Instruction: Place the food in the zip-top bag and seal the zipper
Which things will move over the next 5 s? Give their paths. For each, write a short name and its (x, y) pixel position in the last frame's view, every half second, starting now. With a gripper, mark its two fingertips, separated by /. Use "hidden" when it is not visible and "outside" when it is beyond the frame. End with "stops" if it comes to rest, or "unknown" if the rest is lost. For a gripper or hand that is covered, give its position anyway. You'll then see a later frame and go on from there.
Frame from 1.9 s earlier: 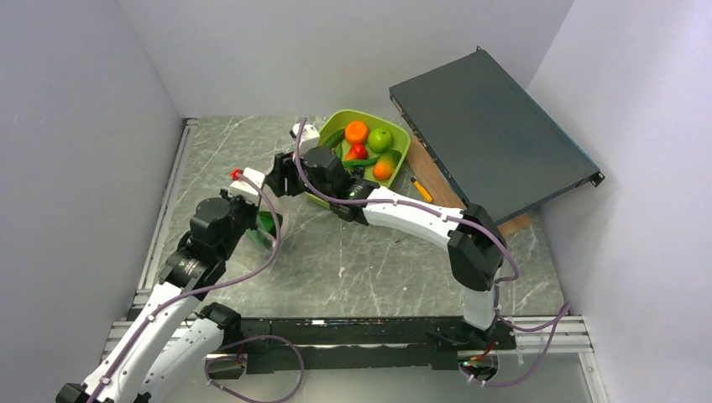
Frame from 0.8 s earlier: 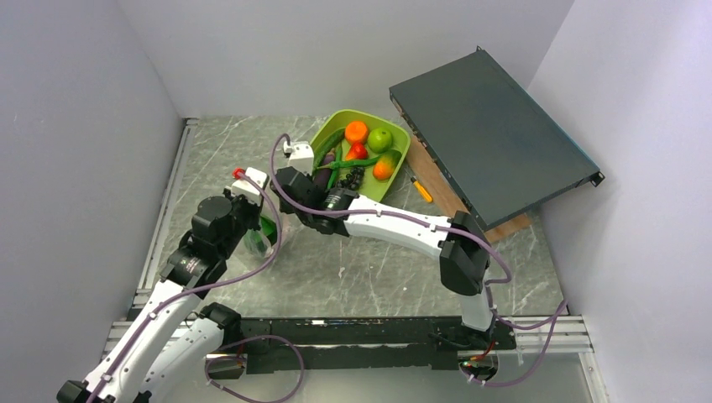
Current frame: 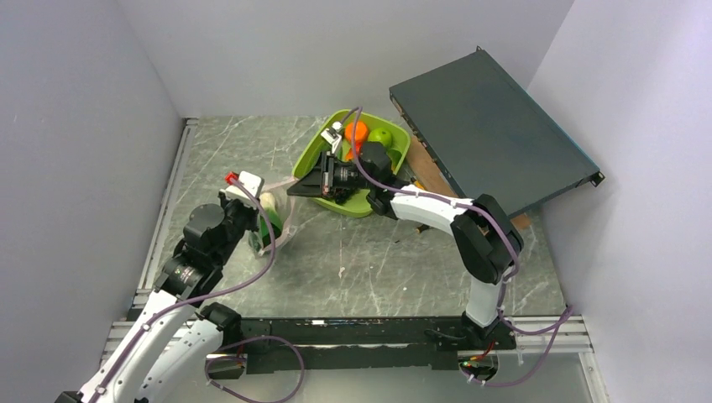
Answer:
robot's left gripper: (256, 192)/(256, 192) (250, 191)/(250, 191) (250, 191)/(250, 191) (238, 190)/(238, 190) stops
robot's right gripper: (288, 190)/(288, 191) (307, 173)/(316, 172) (313, 198)/(337, 185) (332, 182)/(354, 177) (330, 182)/(344, 183) (330, 176)/(336, 176) (315, 177)/(327, 177) (310, 172)/(326, 175) (309, 179)/(326, 182) (328, 171)/(345, 174) (321, 192)/(334, 193)

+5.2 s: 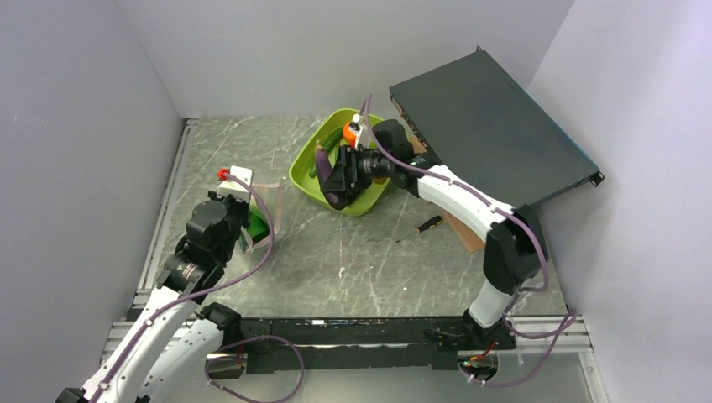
purple eggplant: (329, 177) (333, 186) (332, 187) (329, 206) (313, 237) (285, 241) (269, 224) (264, 225) (262, 225) (258, 223) (256, 222)
robot's right gripper: (322, 189)/(333, 188) (330, 197)/(341, 193) (323, 197)/(337, 195) (329, 213)/(343, 208) (314, 255)/(324, 248) (276, 244)/(288, 242) (266, 228)/(287, 224) (267, 245)/(288, 235) (271, 237)/(279, 233) (258, 231)/(272, 225) (262, 248)/(282, 235)

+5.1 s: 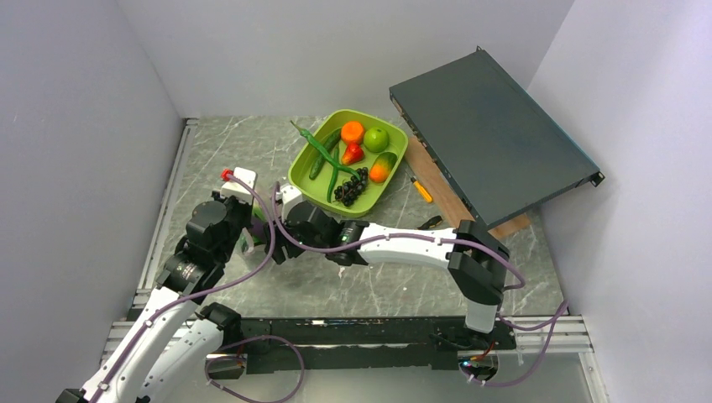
clear zip-top bag: (254, 224) (247, 220) (244, 218) (255, 224) (256, 227) (257, 228) (251, 222) (245, 216) (243, 222) (240, 223) (227, 223)
purple eggplant: (256, 222) (250, 215) (247, 211) (251, 212) (254, 212) (255, 214) (248, 211) (241, 209) (242, 218) (242, 221) (230, 225)
robot's left gripper: (246, 191)/(246, 191) (246, 191)/(246, 191) (242, 192)/(242, 192) (244, 192)/(244, 192) (250, 194)/(250, 194) (252, 196)/(252, 196) (238, 217)/(268, 221) (253, 257)/(271, 260) (210, 223)/(229, 225) (205, 213)/(235, 213) (208, 210)/(208, 210)
robot's right gripper: (267, 249)/(285, 236) (269, 243)/(279, 236) (242, 223)/(260, 215) (258, 232)/(275, 224) (277, 210)/(298, 201) (266, 197)/(275, 192) (247, 173)/(248, 173) (233, 169)/(234, 168) (230, 172)/(230, 172) (230, 171)/(230, 171) (221, 166)/(222, 166)

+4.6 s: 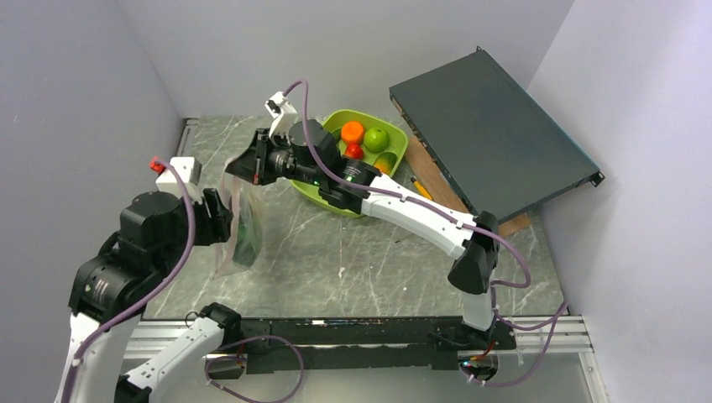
clear zip-top bag: (239, 223) (222, 223) (235, 228) (242, 228) (244, 227) (245, 226) (245, 226) (245, 226) (249, 220) (252, 219) (256, 219)
purple eggplant: (241, 220) (225, 227) (240, 218) (245, 213) (244, 212) (245, 212) (245, 212) (245, 212) (249, 208) stops
long green chili pepper: hidden (323, 150) (323, 150) (323, 150) (323, 149) (325, 146) (327, 140) (334, 116) (309, 219) (304, 240) (280, 230)
robot's left gripper: (208, 212)/(232, 212) (197, 208)/(197, 208) (216, 203)/(216, 203) (236, 203)/(236, 203) (237, 202)/(237, 202) (238, 202)/(238, 202) (238, 201)/(238, 201) (240, 201)/(240, 201) (243, 199)/(243, 199) (245, 199)/(245, 199) (251, 200)/(251, 200)
robot's right gripper: (227, 168)/(228, 168) (208, 166)/(216, 164) (268, 192)/(290, 184) (330, 186)/(353, 173) (344, 172)/(355, 161) (342, 178)/(350, 168) (340, 170)/(341, 168) (339, 152)/(341, 151) (323, 256)/(324, 255) (326, 272)/(327, 271) (289, 254)/(291, 254)

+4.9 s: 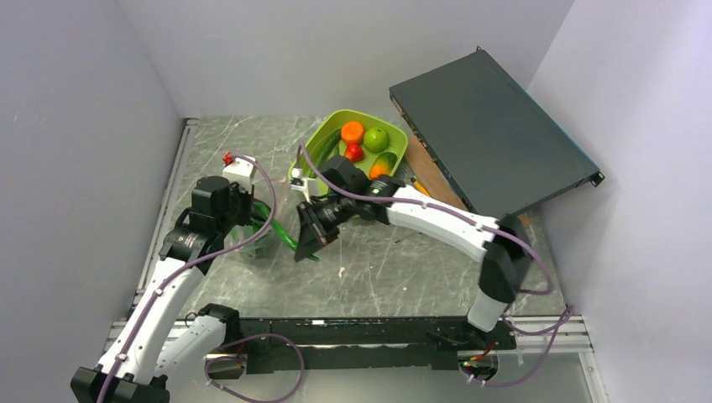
long green chili pepper: (281, 232) (268, 218) (261, 215) (261, 215) (260, 216) (261, 215) (261, 215) (260, 218) (257, 222) hidden (258, 223)
robot's right gripper: (296, 257)/(298, 257) (258, 232)/(260, 232) (250, 209)/(255, 210) (250, 217)/(261, 218) (253, 225)/(254, 225) (263, 228)/(267, 227) (268, 226)/(275, 222) (262, 222)/(266, 220) (248, 217)/(252, 218) (246, 224)/(251, 226) (255, 228)/(274, 223)

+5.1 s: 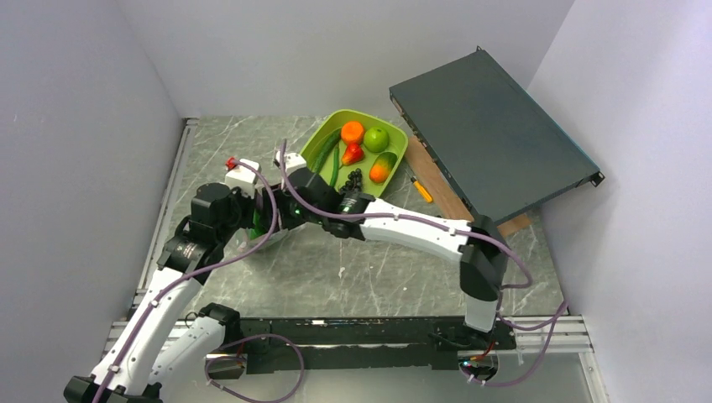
orange-green mango: (383, 167) (383, 167) hidden hidden hidden hidden (330, 204) (291, 230) (270, 223) (262, 212) (259, 209)
robot's right gripper: (262, 220)/(281, 212) (333, 182)/(359, 175) (358, 161)/(380, 154) (372, 171)/(392, 162) (377, 168)/(390, 163) (364, 153)/(381, 148) (319, 223)/(330, 215) (281, 237)/(291, 226) (263, 227)/(276, 217) (255, 216)/(271, 203) (263, 218)/(278, 206)

